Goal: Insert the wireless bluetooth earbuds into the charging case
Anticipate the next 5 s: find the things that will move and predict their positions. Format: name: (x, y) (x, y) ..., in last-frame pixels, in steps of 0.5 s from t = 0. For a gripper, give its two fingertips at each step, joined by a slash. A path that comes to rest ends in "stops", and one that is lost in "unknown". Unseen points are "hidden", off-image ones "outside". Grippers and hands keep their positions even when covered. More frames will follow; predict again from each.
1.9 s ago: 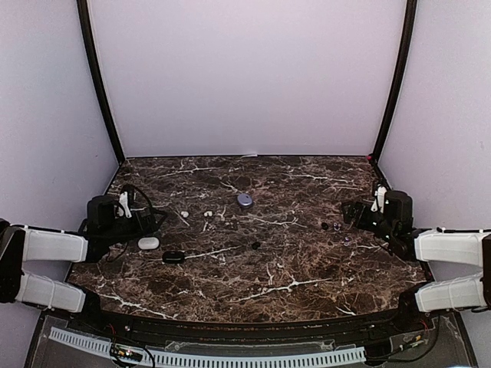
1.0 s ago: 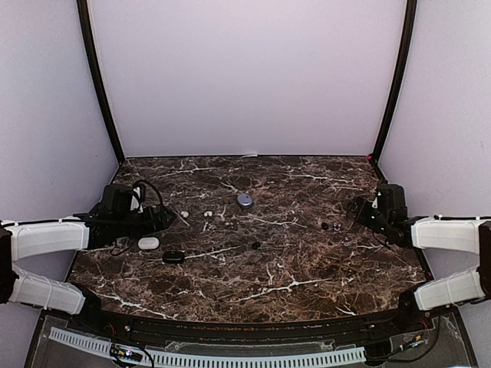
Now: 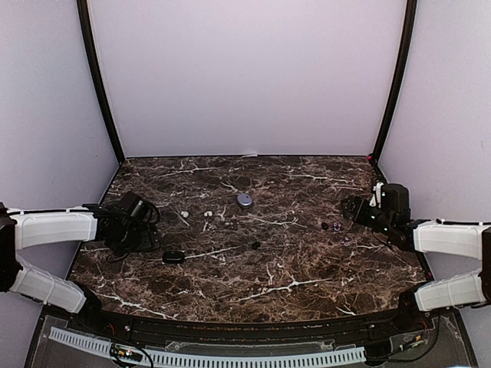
white charging case: hidden hidden hidden hidden hidden (227, 238) (236, 247) (240, 251) (240, 250) (241, 251) (250, 250)
robot's left gripper: (127, 248)/(156, 242) (135, 249)/(163, 247) (142, 244)/(164, 243) (157, 241)/(177, 241) (200, 228)/(217, 237) (226, 231)/(238, 251) (235, 242)/(245, 266) (236, 239)/(246, 264) (236, 236)/(246, 260) (234, 232)/(248, 265) (222, 237)/(237, 268)
robot's right gripper: (342, 202)/(364, 210) (340, 202)/(362, 209) (340, 202)/(361, 209) (331, 204)/(350, 209) (289, 219)/(301, 220) (259, 233)/(269, 234) (242, 244)/(253, 244) (238, 248)/(247, 249) (238, 249)/(243, 249) (240, 251)/(244, 251) (250, 249)/(254, 249)

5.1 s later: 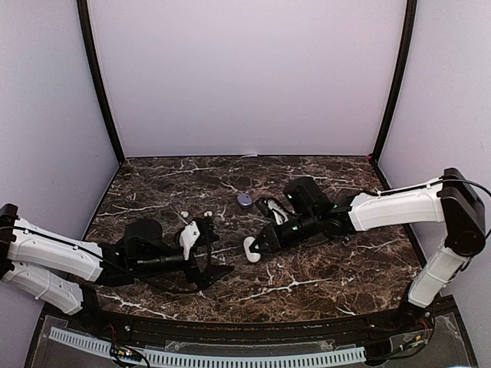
white charging case: (252, 249) (263, 223) (257, 235) (249, 245) (242, 254) (237, 259) (237, 260) (237, 262) (234, 261) (211, 246) (177, 208)
robot's left gripper: (217, 236)/(232, 266) (203, 239)/(212, 267) (212, 235)/(219, 263) (227, 243)/(224, 268) (235, 245)/(232, 271) (238, 252)/(235, 269) (238, 259)/(236, 268) (239, 260)/(237, 269) (235, 263)/(233, 272) (212, 246)/(212, 253) (170, 207)/(175, 209)
robot's right gripper: (252, 249)/(256, 248) (265, 224)/(269, 222) (260, 239)/(263, 233) (252, 250)/(253, 243) (246, 259)/(247, 251) (239, 264)/(240, 257) (240, 266)/(240, 258) (240, 266)/(242, 253) (245, 254)/(250, 239) (259, 233)/(267, 218) (244, 219)/(260, 206)

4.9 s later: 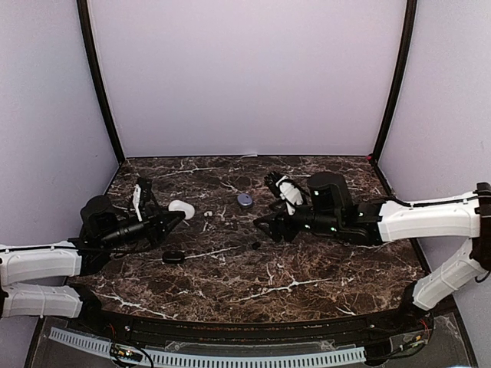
white charging case: (181, 209) (164, 206) (150, 205) stops
robot's left gripper: (180, 211)/(184, 215) (156, 206)/(161, 206) (148, 207)/(153, 206) (147, 210)/(152, 209) stops
robot's right gripper: (255, 223)/(270, 207) (216, 212)/(231, 205) (186, 215)/(203, 207) (182, 221)/(198, 211) (181, 217)/(193, 210) (184, 217)/(190, 213) (206, 213)/(212, 210) (218, 217)/(229, 211) (196, 215)/(216, 205) (201, 214)/(214, 209) (213, 216)/(218, 214)

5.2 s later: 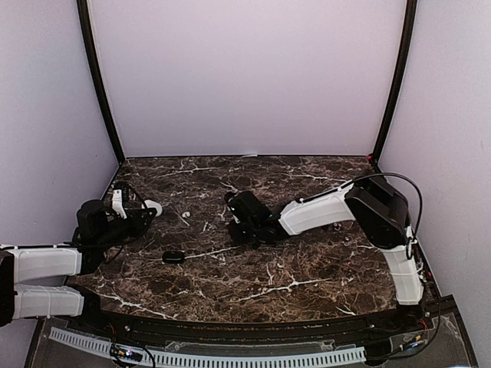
white charging case: (152, 208) (153, 209) (153, 209) (153, 209) (153, 209) (153, 209) (153, 209) (165, 217) (192, 235) (213, 242) (228, 245)
white earbud: (186, 215) (186, 215) (186, 215) (186, 215) hidden hidden (217, 226) (243, 238) (266, 246) (275, 246) (275, 246)
black earbud: (255, 245) (262, 254) stops
robot's left gripper: (149, 211)/(155, 211) (150, 211)/(155, 211) (150, 211)/(155, 211) (150, 211)/(155, 211) (150, 211)/(155, 211) (150, 211)/(155, 211) (150, 211)/(155, 211) (160, 216)/(164, 216) (189, 237)/(192, 239) (219, 244)/(220, 249) (227, 245)/(227, 251)
robot's right gripper: (233, 228)/(238, 225) (259, 242)/(275, 233) (204, 223)/(224, 212) (185, 223)/(202, 213) (184, 217)/(194, 212) (188, 214)/(191, 213) (205, 221)/(207, 220) (249, 235)/(250, 234) (270, 247)/(271, 247) (284, 259)/(291, 255) (260, 265)/(276, 244)

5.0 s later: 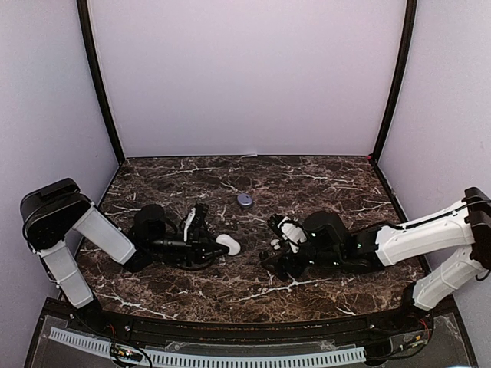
white charging case: (228, 245) (229, 252) (230, 258) (233, 262) (235, 259) (236, 268) stops
robot's left gripper: (227, 245)/(228, 250) (226, 254)/(226, 260) (231, 258)/(230, 265) (234, 263)/(233, 270) (234, 260)/(233, 267) (236, 268)/(234, 275) stops
robot's right gripper: (262, 264)/(279, 244) (239, 270)/(245, 247) (239, 264)/(245, 244) (240, 267)/(246, 248) (244, 258)/(255, 240) (250, 247)/(264, 230) (244, 275)/(245, 249) (237, 272)/(243, 248) (240, 266)/(249, 243) (242, 261)/(252, 238) (244, 267)/(251, 242)

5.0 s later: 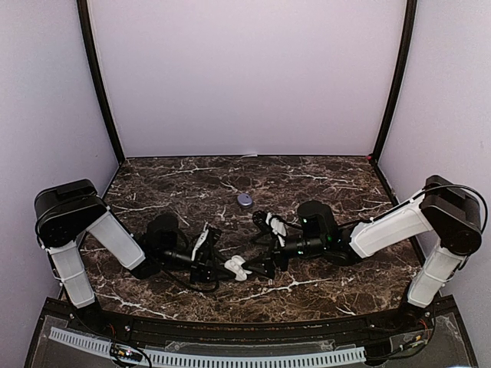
white charging case: (237, 268) (237, 268) (239, 267) (239, 261) (240, 256) (240, 257) (239, 260) stops
robot's left gripper: (236, 269)/(234, 276) (236, 269)/(235, 276) (237, 268)/(235, 275) (236, 265)/(235, 272) (238, 255)/(238, 261) (237, 260)/(237, 267) stops
robot's right gripper: (244, 267)/(251, 242) (244, 270)/(249, 244) (252, 263)/(259, 236) (281, 235)/(292, 226) (285, 244)/(292, 239) (281, 244)/(286, 241) (278, 245)/(281, 243) (278, 244)/(278, 244) (278, 242)/(280, 240) (270, 237)/(273, 235) (266, 241)/(270, 238)

